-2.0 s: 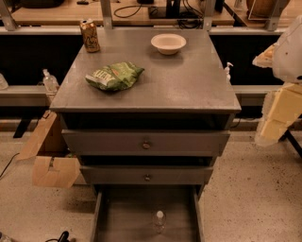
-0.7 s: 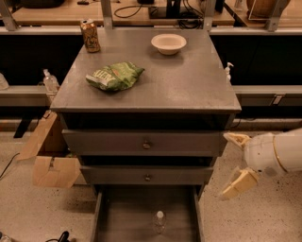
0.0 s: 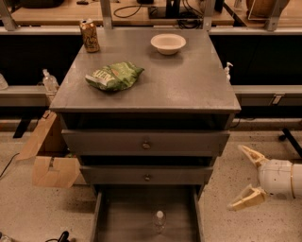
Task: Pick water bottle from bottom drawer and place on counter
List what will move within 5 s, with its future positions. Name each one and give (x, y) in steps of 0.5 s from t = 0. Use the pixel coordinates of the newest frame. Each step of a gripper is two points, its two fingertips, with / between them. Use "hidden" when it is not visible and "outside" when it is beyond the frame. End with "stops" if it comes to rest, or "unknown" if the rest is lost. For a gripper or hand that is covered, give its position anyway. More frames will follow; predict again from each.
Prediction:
robot gripper: (240, 147)/(228, 207) (231, 151)/(220, 212) (215, 171)/(203, 230) (189, 190)/(181, 240) (176, 200)/(172, 240) (174, 200)/(169, 240) (171, 200)/(167, 240) (168, 195)/(164, 240) (166, 193)/(162, 238) (163, 195)/(160, 233) (157, 203)/(155, 224)

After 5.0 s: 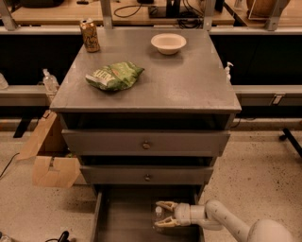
clear plastic water bottle: (159, 219) (157, 219) (153, 218) (166, 203) (180, 200) (197, 195) (216, 177) (222, 155) (225, 136) (226, 89) (227, 42)
robot gripper: (157, 203)/(155, 224) (154, 205)/(152, 223) (151, 205)/(149, 221) (165, 189)/(161, 205) (181, 183)/(173, 200) (200, 175)/(188, 195) (222, 156)/(205, 176) (230, 134)/(210, 152) (234, 115)/(213, 133) (235, 68)/(215, 85) (237, 22)/(218, 37)

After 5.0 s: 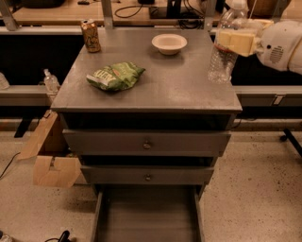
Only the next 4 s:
clear plastic water bottle: (227, 42) (218, 47) (209, 52) (202, 59) (200, 67) (200, 67) (200, 67) (202, 65) (202, 65)
robot gripper: (237, 22)/(218, 37) (227, 28)/(208, 42) (218, 34)/(198, 47) (210, 41)/(192, 54) (208, 50)/(190, 63) (208, 51)/(190, 64) (208, 52)/(190, 65) (213, 49)/(189, 65) (224, 46)/(182, 71)

